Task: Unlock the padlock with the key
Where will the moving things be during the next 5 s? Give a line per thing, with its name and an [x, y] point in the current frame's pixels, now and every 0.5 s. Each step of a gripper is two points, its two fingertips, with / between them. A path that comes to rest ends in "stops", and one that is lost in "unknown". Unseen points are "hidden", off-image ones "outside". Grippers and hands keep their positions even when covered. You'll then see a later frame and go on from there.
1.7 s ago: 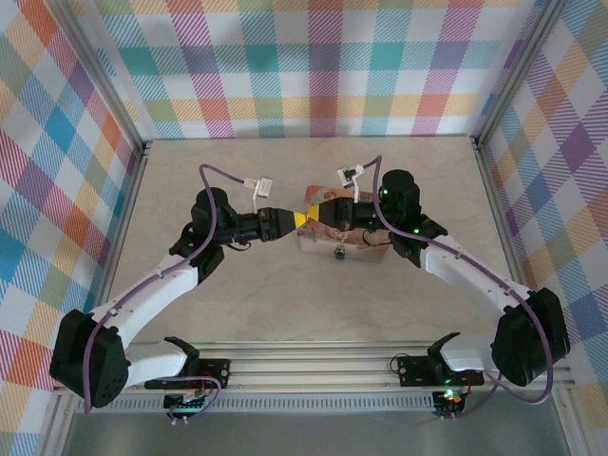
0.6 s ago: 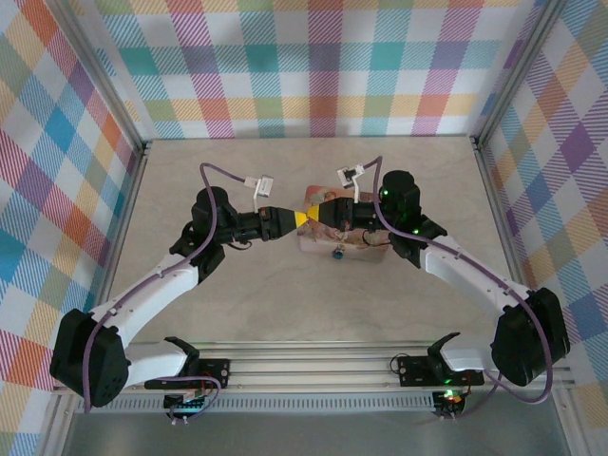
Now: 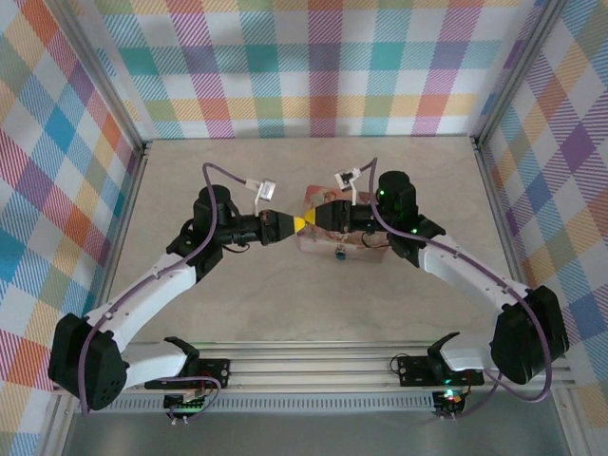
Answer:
pink illustrated tin box: [344, 223] [344, 223] [341, 221] [323, 210] [318, 208] stops
small blue padlock: [340, 253] [342, 253] [337, 251] [320, 239] [315, 237] hidden hidden hidden hidden hidden hidden
small silver key: [306, 222] [292, 239] [285, 247] [281, 251] [276, 253] [274, 259] [271, 266] [270, 271] [270, 270] [271, 269] [274, 265]
robot's left gripper: [304, 223]/[304, 223] [289, 240]/[289, 240] [282, 249]/[282, 249] [278, 255]/[278, 255] [273, 258]/[273, 259] [271, 262]/[271, 262] [266, 268]/[266, 268] [266, 273]/[266, 273] [264, 273]/[264, 273] [264, 272]/[264, 272] [271, 264]/[271, 264]
robot's right gripper: [307, 215]/[311, 215] [357, 222]/[377, 227] [371, 236]/[393, 244] [347, 220]/[364, 223] [345, 210]/[363, 213] [308, 248]/[328, 246] [308, 241]/[326, 241] [309, 237]/[325, 238] [313, 235]/[324, 236] [314, 235]/[320, 235] [312, 242]/[318, 242]

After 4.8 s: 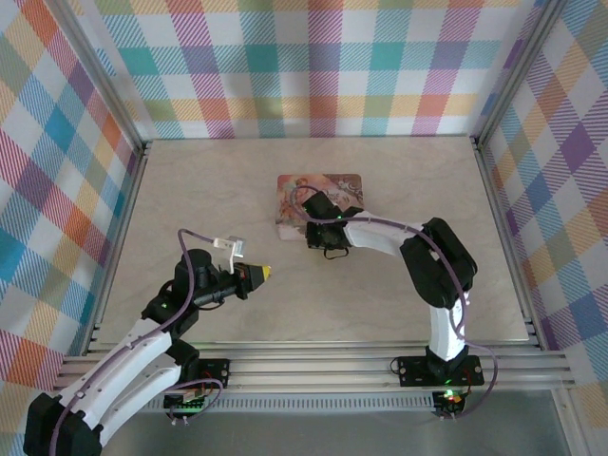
small silver key: [271, 269] [279, 259] [287, 250] [294, 242] [299, 239] [303, 236] stops
robot's left gripper: [268, 269]/[268, 269] [276, 260]/[276, 260] [287, 253]/[287, 253] [291, 245]/[291, 245] [296, 246]/[296, 246] [301, 240]/[301, 240] stops
robot's right gripper: [313, 239]/[319, 240] [309, 241]/[315, 241] [311, 236]/[316, 238] [309, 230]/[314, 233] [307, 226]/[311, 229] stops

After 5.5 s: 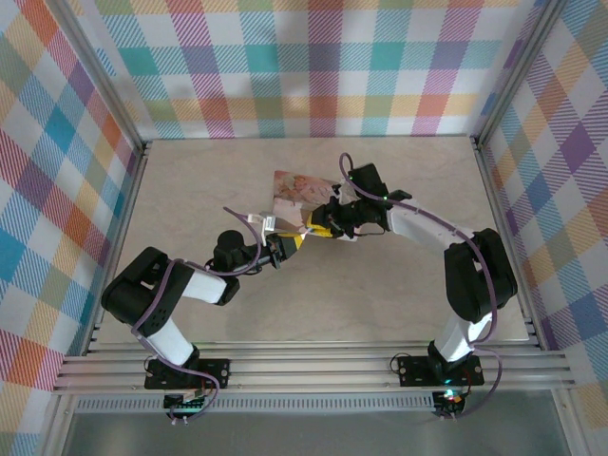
robot's left gripper: [301, 238]/[301, 238] [304, 236]/[304, 236] [305, 235]/[305, 235] [308, 237]/[308, 237] [309, 240]/[309, 240] stops

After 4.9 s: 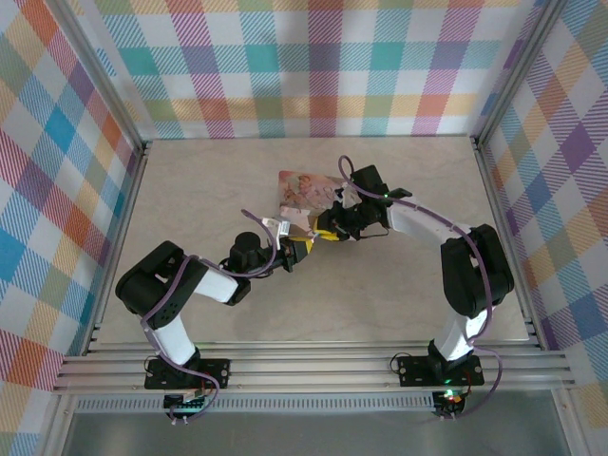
pink illustrated tin box: [320, 205] [321, 205] [322, 205] [319, 207] [310, 210] stops
small blue padlock: [316, 233] [317, 233] [319, 234] [318, 236] [313, 240] [310, 243] [310, 243] [310, 241] [311, 238] hidden hidden
small silver key: [313, 238] [315, 238] [316, 238] [315, 240] [313, 244] [306, 244] [302, 237] [301, 234] [300, 233] [300, 241] [300, 242]
robot's left gripper: [311, 241]/[311, 241] [311, 243]/[311, 243] [313, 240]/[313, 240] [317, 245]/[317, 245] [314, 247]/[314, 247] [304, 250]/[304, 250] [300, 239]/[300, 239] [291, 241]/[291, 241] [297, 236]/[297, 236] [295, 246]/[295, 246] [296, 248]/[296, 248]
robot's right gripper: [314, 232]/[319, 235] [314, 233]/[319, 236] [316, 234]/[320, 236] [318, 237]/[323, 239] [312, 238]/[316, 241] [309, 242]/[313, 244] [311, 246]/[316, 248] [305, 242]/[316, 245] [315, 241]/[323, 241] [307, 238]/[312, 236] [297, 243]/[299, 242]

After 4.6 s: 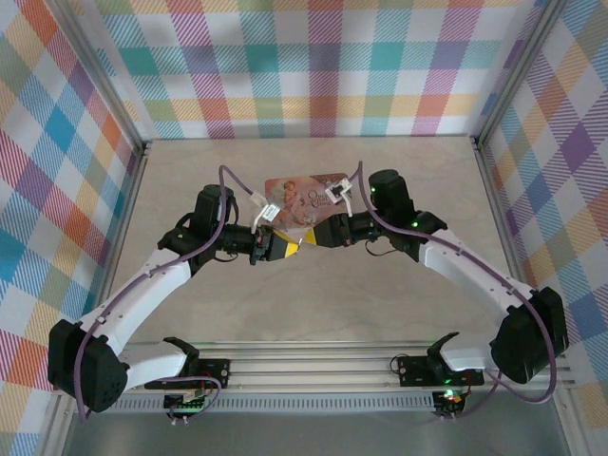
small silver key: [300, 242] [299, 242] [299, 242] [298, 240] [299, 236] [301, 235] [301, 235] [302, 237] [289, 246] [283, 254] [277, 261]
robot's left gripper: [296, 247]/[296, 247] [296, 248]/[296, 248] [286, 233]/[290, 239] [288, 227]/[290, 231] [297, 231]/[298, 234] [298, 233]/[299, 235] [299, 234]/[299, 235] [299, 237]/[299, 237] [286, 250]/[286, 250] [275, 265]/[275, 265] [272, 268]/[272, 268]
robot's right gripper: [306, 238]/[310, 237] [298, 243]/[298, 242] [300, 238]/[300, 238] [299, 233]/[299, 233] [299, 230]/[299, 230] [299, 228]/[299, 228] [300, 228]/[300, 227] [298, 228]/[304, 225] [306, 239]/[320, 239] stops

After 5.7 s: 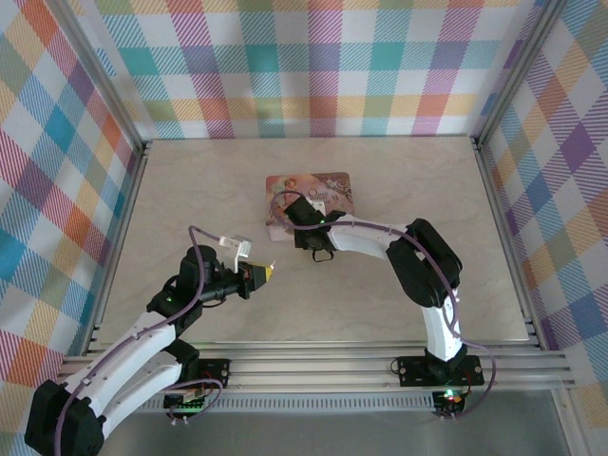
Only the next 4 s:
pink illustrated tin box: [310, 206] [310, 205] [309, 206] [305, 210] [298, 211] [297, 212] [297, 212] [300, 211] [302, 210]
small silver key: [274, 264] [271, 266] [279, 265] [291, 257] [294, 246] [294, 245] [297, 239] stops
robot's left gripper: [270, 269]/[270, 269] [268, 272]/[268, 272] [277, 271]/[277, 271] [288, 261]/[288, 261] [290, 249]/[290, 249] [290, 249]/[290, 249] [293, 244]/[293, 244] [297, 245]/[297, 245] [298, 243]/[298, 243]
robot's right gripper: [304, 236]/[318, 236] [309, 236]/[315, 235] [310, 232]/[315, 232] [304, 234]/[308, 236] stops

